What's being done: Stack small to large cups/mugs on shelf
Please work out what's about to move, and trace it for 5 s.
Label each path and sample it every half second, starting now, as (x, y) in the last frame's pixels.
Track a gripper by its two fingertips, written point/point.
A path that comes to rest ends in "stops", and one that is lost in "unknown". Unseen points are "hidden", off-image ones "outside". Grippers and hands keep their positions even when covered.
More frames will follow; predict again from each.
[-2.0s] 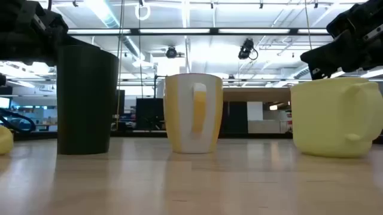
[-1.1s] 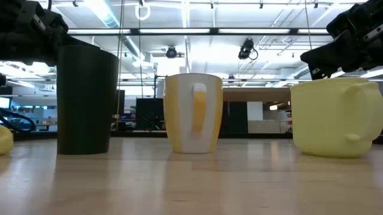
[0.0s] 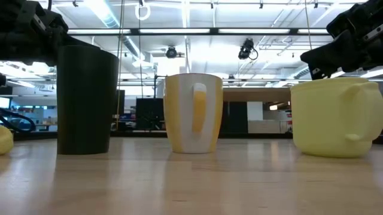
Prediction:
robot's left gripper: (101, 54)/(100, 53) (101, 53)/(100, 52) (100, 28)/(100, 26) (96, 12)/(94, 9) outside outside outside outside outside stops
robot's right gripper: (302, 59)/(300, 60) (302, 59)/(300, 60) (299, 55)/(297, 57) (301, 2)/(299, 4) outside outside outside outside outside outside (360, 66)/(364, 71)

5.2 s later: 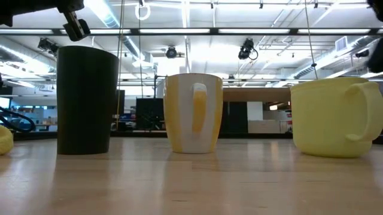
pale yellow mug: (337, 117) (337, 117) (337, 117) (337, 117) (337, 117) (337, 117) (337, 117) (337, 117) (328, 97) (311, 63) (295, 29)
robot's left gripper: outside outside outside (117, 1)/outside outside (117, 0)/outside (117, 5)/(116, 2) (117, 6)/(116, 3) stops
robot's right gripper: (378, 69)/(381, 73) outside outside outside (342, 26)/(345, 30) (340, 58)/(344, 62) (337, 76)/(347, 82) (330, 99)/(338, 101) (333, 100)/(335, 101) (328, 86)/(329, 86) (300, 26)/(301, 26)

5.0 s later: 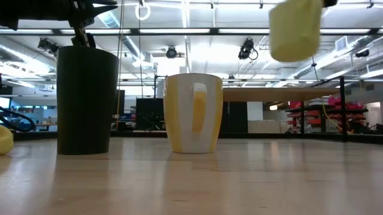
pale yellow mug: (295, 29) (291, 43) (296, 63) (293, 71) (295, 73) stops
robot's left gripper: (117, 7)/(117, 5) (117, 9)/(117, 7) (117, 9)/(117, 8) (117, 10)/(117, 8) (117, 10)/(117, 8) (117, 10)/(117, 8) (117, 10)/(117, 8) (117, 10)/(117, 8) (119, 12)/(119, 9) (120, 13)/(120, 10) (123, 17)/(123, 15)
robot's right gripper: (300, 26)/(301, 26) (291, 42)/(291, 42) (303, 54)/(303, 54) (300, 63)/(300, 63) (300, 63)/(300, 63) (303, 67)/(303, 67) (302, 67)/(305, 67) (298, 59)/(304, 60) (316, 14)/(320, 16) (308, 56)/(308, 56) (295, 59)/(295, 59)

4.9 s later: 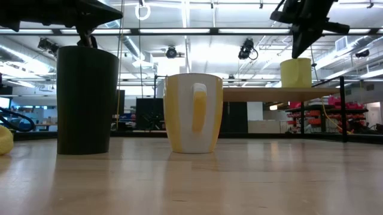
robot's left gripper: (123, 17)/(123, 16) (123, 17)/(123, 16) (123, 17)/(123, 16) (123, 17)/(123, 15) (122, 16)/(122, 14) (120, 9)/(120, 7) (116, 3)/(116, 2) (88, 40)/(88, 39) (84, 69)/(84, 68) stops
robot's right gripper: (295, 58)/(295, 58) (300, 62)/(300, 62) (302, 63)/(302, 63) (282, 30)/(283, 31) outside outside outside (284, 9)/(286, 10) (225, 36)/(229, 38) (220, 62)/(222, 63) (211, 74)/(219, 77)

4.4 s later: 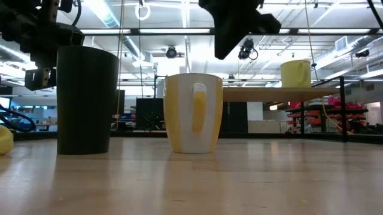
yellow and white striped mug: (193, 113) (193, 113) (193, 113) (194, 113) (205, 113) (220, 113) (239, 114) (259, 114) (279, 115) stops
robot's right gripper: (221, 59)/(223, 60) (211, 72)/(219, 75) (212, 83)/(221, 85) (209, 85)/(217, 88) (231, 90)/(232, 90) (240, 87)/(240, 87) (266, 76)/(266, 76) (284, 82)/(284, 82) (289, 83)/(289, 83) (286, 86)/(287, 86) (294, 93)/(295, 93)

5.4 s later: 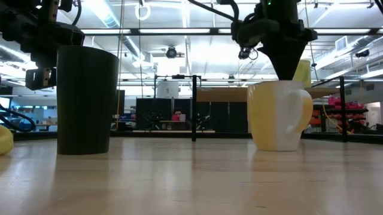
robot's left gripper: (86, 68)/(86, 66) (105, 35)/(105, 31) outside outside outside (210, 34)/(212, 28) (218, 45)/(220, 40) (218, 46)/(220, 41) stops
robot's right gripper: (287, 85)/(289, 84) (284, 59)/(286, 60) outside outside outside (339, 65)/(343, 72) (313, 80)/(317, 87) (305, 94)/(310, 101) (310, 90)/(315, 96) (307, 95)/(311, 100) (288, 91)/(292, 97)

